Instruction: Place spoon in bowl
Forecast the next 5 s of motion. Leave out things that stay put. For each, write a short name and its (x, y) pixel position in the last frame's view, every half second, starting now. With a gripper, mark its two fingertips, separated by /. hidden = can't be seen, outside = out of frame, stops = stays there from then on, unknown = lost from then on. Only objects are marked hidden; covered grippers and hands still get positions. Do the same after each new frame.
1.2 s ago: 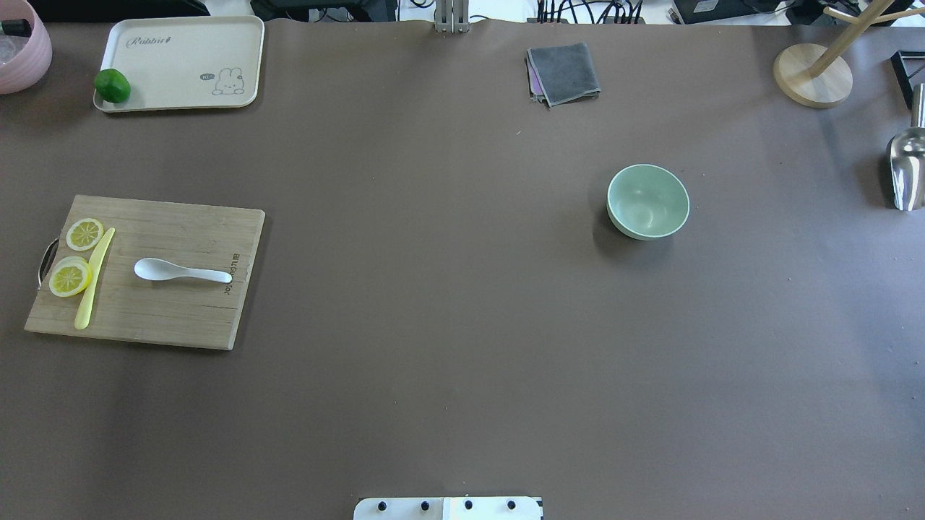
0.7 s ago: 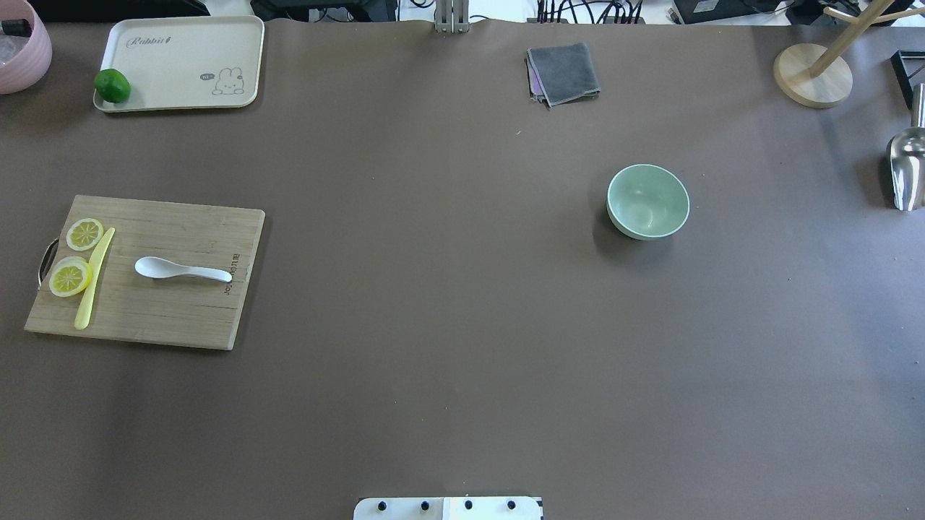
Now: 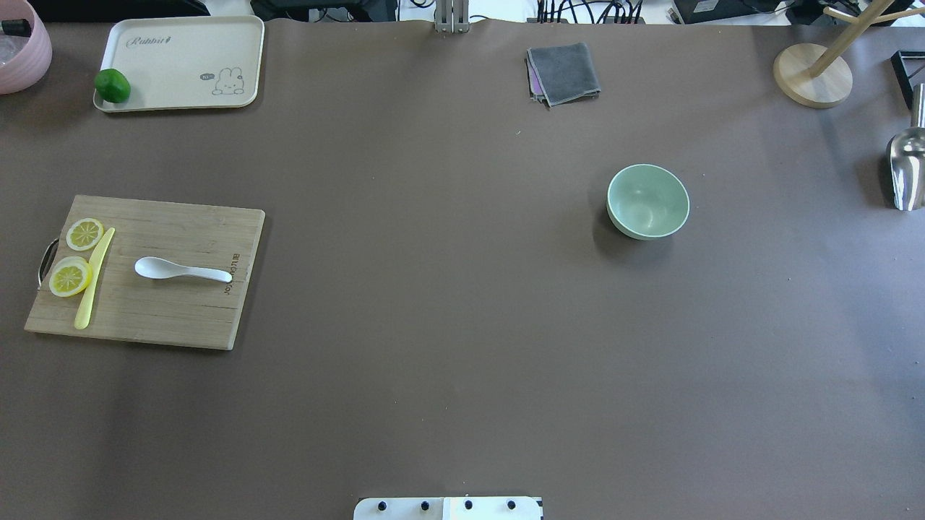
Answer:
light green bowl: (647, 202) (647, 202) (647, 202) (647, 202) (647, 202) (647, 202) (613, 201) (545, 222) (474, 267) (440, 296) (410, 307)
robot's left gripper: outside outside outside outside outside outside outside/(10, 209) (120, 193)/(140, 223) (173, 217)/(189, 251) (173, 237)/(184, 272) (180, 254)/(188, 286)
robot's right gripper: outside outside (841, 189)/(896, 188) (714, 202)/(763, 206) (675, 196)/(720, 200) (665, 203)/(701, 205) (653, 205)/(657, 205) (571, 221)/(573, 222) (511, 274)/(513, 274) (469, 309)/(472, 309) (447, 307)/(465, 310)

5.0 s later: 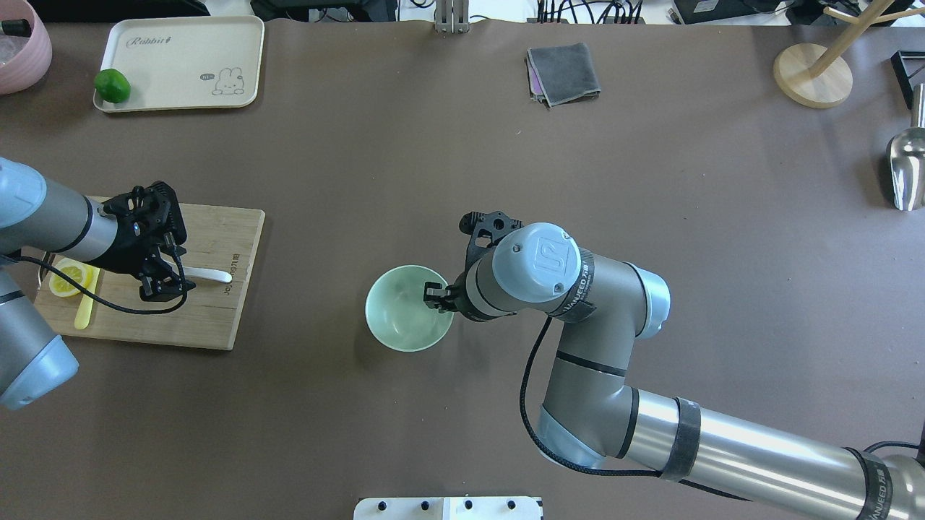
white soup spoon: (178, 270) (178, 274) (181, 286) (210, 284) (300, 290) (378, 303) (412, 305) (417, 299) stops
robot's left gripper: (180, 255)/(189, 287) (189, 266)/(196, 296) (202, 272)/(206, 289) (220, 270)/(223, 278) (312, 271)/(319, 275) (396, 286)/(405, 287) (416, 282)/(425, 284) (320, 232)/(364, 244) (81, 186)/(132, 208) outside outside
robot's right gripper: (446, 306)/(466, 309) (439, 280)/(492, 289) (452, 268)/(505, 278) (459, 266)/(512, 277) (556, 233)/(608, 245) (665, 208)/(717, 214) (714, 208)/(766, 213) (760, 212)/(814, 214) (857, 208)/(913, 204) outside outside

